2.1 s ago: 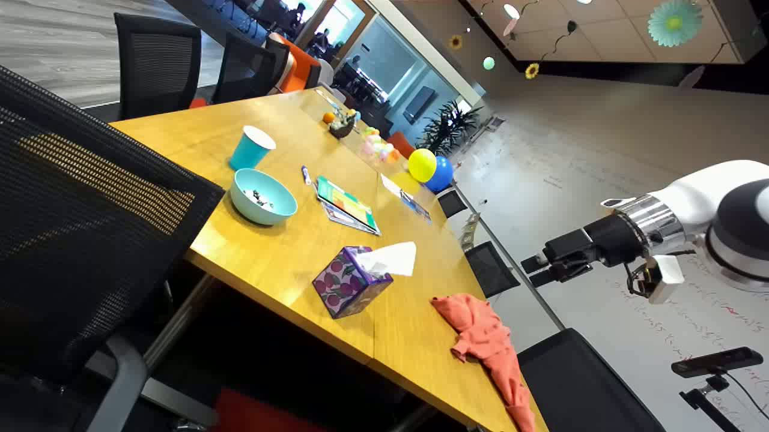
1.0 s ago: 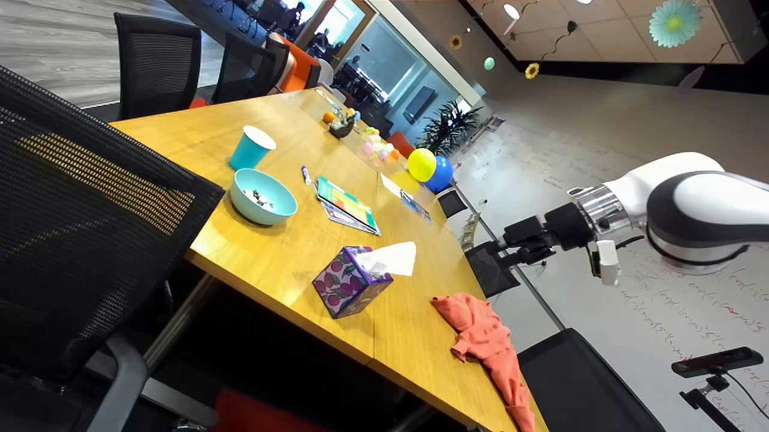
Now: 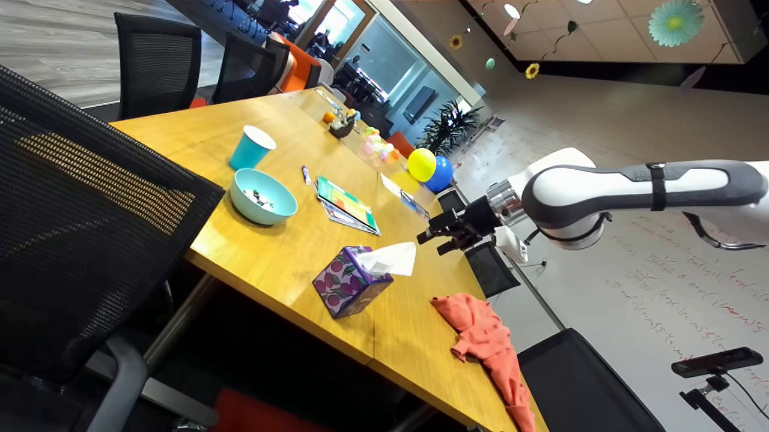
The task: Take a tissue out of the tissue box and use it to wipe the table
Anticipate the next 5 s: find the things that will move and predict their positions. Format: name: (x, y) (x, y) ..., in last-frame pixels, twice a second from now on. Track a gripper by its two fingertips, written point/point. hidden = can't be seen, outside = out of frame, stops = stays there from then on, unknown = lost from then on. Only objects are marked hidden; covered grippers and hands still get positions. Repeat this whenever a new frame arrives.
white tissue: (389, 259) (389, 259) (389, 260) (390, 258) (402, 243) (432, 205) (462, 241) (457, 269) (440, 295) (423, 320) (419, 323)
gripper: (439, 250)/(420, 241) (421, 251)/(402, 242) (408, 253)/(398, 249) (405, 251)/(404, 251) (425, 224)/(424, 224) (466, 186)/(465, 186) (501, 220)/(500, 219) (480, 265)/(479, 265) (455, 293)/(455, 293) (446, 302)/(446, 302) (441, 305)/(440, 304)

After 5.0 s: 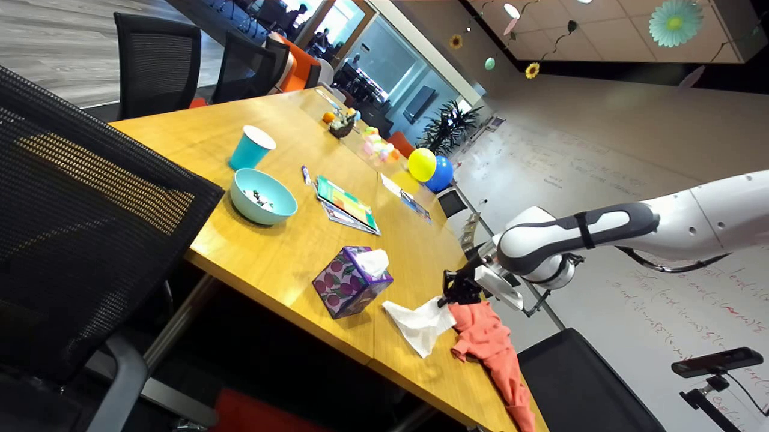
white tissue: (419, 323) (409, 321) (404, 321) (398, 321) (394, 319) (405, 319) (426, 321) (417, 318) (400, 318) (402, 316) (425, 319)
gripper: (441, 305)/(440, 304) (422, 308)/(421, 308) (410, 311)/(410, 311) (402, 308)/(402, 308) (391, 307)/(390, 306) (408, 305)/(408, 305) (439, 314)/(439, 314) (431, 315)/(431, 314) (396, 309)/(396, 308) (400, 309)/(399, 309) (439, 312)/(439, 312)

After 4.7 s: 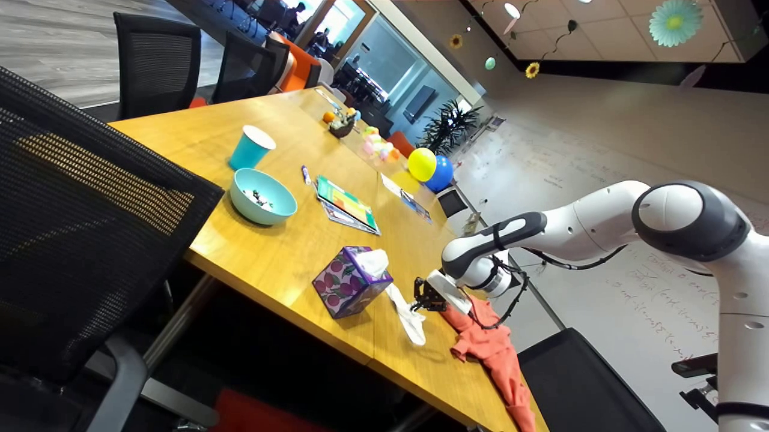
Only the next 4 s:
white tissue: (407, 316) (433, 320) (422, 317) (400, 312) (397, 309) (405, 303) (433, 302) (461, 303) (465, 302)
gripper: (413, 309)/(413, 309) (447, 315)/(447, 315) (432, 310)/(432, 310) (403, 300)/(403, 299) (409, 297)/(409, 296) (426, 287)/(425, 286) (458, 275)/(457, 275) (487, 288)/(486, 287) (487, 293)/(480, 281)

